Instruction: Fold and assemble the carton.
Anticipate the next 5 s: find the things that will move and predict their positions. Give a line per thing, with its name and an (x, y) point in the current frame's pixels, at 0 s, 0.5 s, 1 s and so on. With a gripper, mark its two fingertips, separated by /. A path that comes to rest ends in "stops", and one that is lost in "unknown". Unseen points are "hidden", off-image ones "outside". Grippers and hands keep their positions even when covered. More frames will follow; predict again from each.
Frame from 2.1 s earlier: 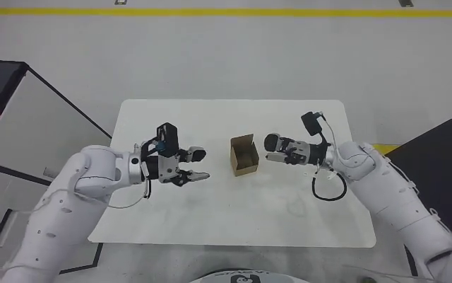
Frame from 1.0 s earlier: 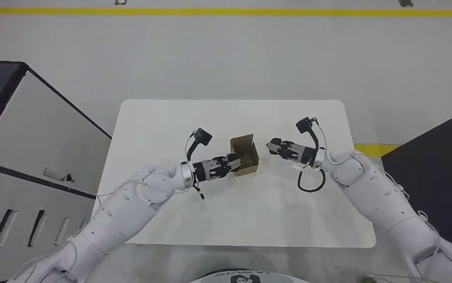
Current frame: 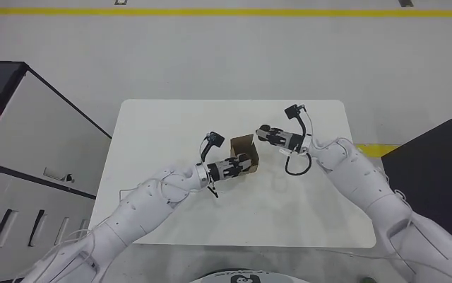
left gripper: (249, 161)/(251, 162) (243, 158)/(246, 160) (241, 156)/(244, 158) (240, 152)/(243, 154) (240, 149)/(243, 150) (242, 150)/(245, 152) (243, 151)/(246, 152) (243, 152)/(246, 153) (242, 151)/(245, 153) (237, 151)/(240, 153) (235, 151)/(238, 154)
right gripper: (258, 132)/(256, 132) (258, 133)/(256, 133) (260, 137)/(257, 137) (263, 141)/(260, 141) (266, 145)/(263, 145) (265, 146)/(262, 146) (264, 148)/(261, 148) (262, 148)/(260, 148) (260, 149)/(257, 149) (256, 150)/(253, 150) (251, 150)/(248, 150)

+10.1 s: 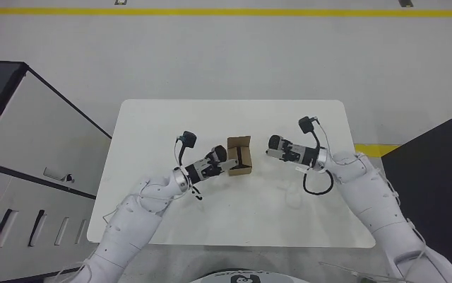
left gripper: (224, 149)/(237, 162) (209, 144)/(222, 157) (195, 139)/(208, 153) (192, 137)/(205, 152) (190, 136)/(202, 152) (191, 139)/(204, 154) (197, 148)/(212, 162) (203, 157)/(219, 169) (215, 164)/(227, 173) (228, 171)/(234, 176) (233, 171)/(235, 173)
right gripper: (270, 141)/(266, 151) (272, 140)/(269, 150) (274, 139)/(271, 149) (273, 130)/(269, 140) (272, 121)/(267, 131) (270, 116)/(264, 126) (266, 117)/(261, 126) (263, 117)/(257, 127) (258, 120)/(253, 126) (252, 124)/(249, 125) (248, 128)/(246, 126)

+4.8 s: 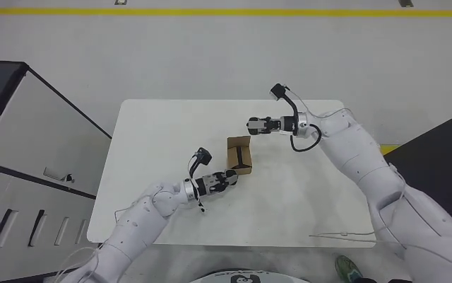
left gripper: (236, 175)/(238, 178) (229, 165)/(232, 166) (224, 155)/(227, 157) (218, 155)/(220, 157) (215, 157)/(222, 159) (213, 159)/(226, 161) (215, 166)/(222, 158) (221, 169)/(222, 164) (223, 170)/(223, 166) (226, 169)/(226, 166) (227, 169)/(227, 165)
right gripper: (249, 126)/(246, 125) (247, 131)/(245, 129) (248, 137)/(246, 134) (254, 131)/(250, 131) (256, 129)/(250, 129) (256, 128)/(249, 128) (256, 128)/(249, 128) (256, 128)/(249, 128) (256, 128)/(249, 128) (256, 128)/(249, 128) (254, 129)/(245, 130)

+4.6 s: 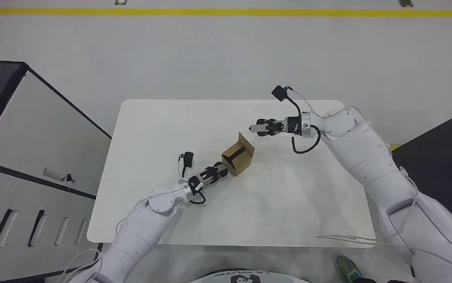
right gripper: (256, 128)/(249, 128) (254, 129)/(244, 131) (252, 129)/(240, 134) (253, 129)/(242, 134) (254, 130)/(245, 134) (252, 132)/(245, 136) (247, 135)/(239, 139) (242, 136)/(236, 142) (239, 140)/(235, 146) (238, 143)/(234, 150) (236, 144)/(233, 152)

